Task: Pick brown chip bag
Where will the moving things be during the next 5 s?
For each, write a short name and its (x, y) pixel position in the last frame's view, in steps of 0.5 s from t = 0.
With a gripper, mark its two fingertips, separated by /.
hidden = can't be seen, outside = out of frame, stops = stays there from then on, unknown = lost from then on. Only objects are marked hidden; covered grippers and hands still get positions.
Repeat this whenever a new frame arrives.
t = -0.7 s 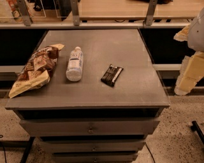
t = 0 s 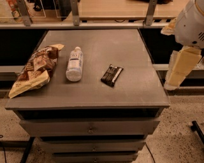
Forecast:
robot gripper with yellow fingers: (170, 87)/(163, 32) (143, 80)/(136, 34) (115, 73)/(109, 36) (91, 71)/(85, 38) (74, 80)/(66, 43) (67, 82)/(58, 46) (59, 83)/(50, 48) (55, 88)/(47, 56) (51, 90)/(44, 61) (47, 88)/(42, 66) (43, 82)/(41, 73)

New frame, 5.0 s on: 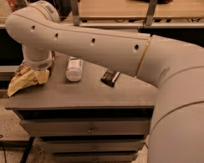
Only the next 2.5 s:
brown chip bag: (35, 69) (37, 64) (40, 57) (40, 48) (35, 30) (31, 17)
robot gripper with yellow fingers: (43, 82)/(41, 73) (44, 73)/(42, 66) (45, 61)/(44, 56) (45, 48)/(44, 43) (39, 29)/(38, 24) (34, 14)/(34, 10)

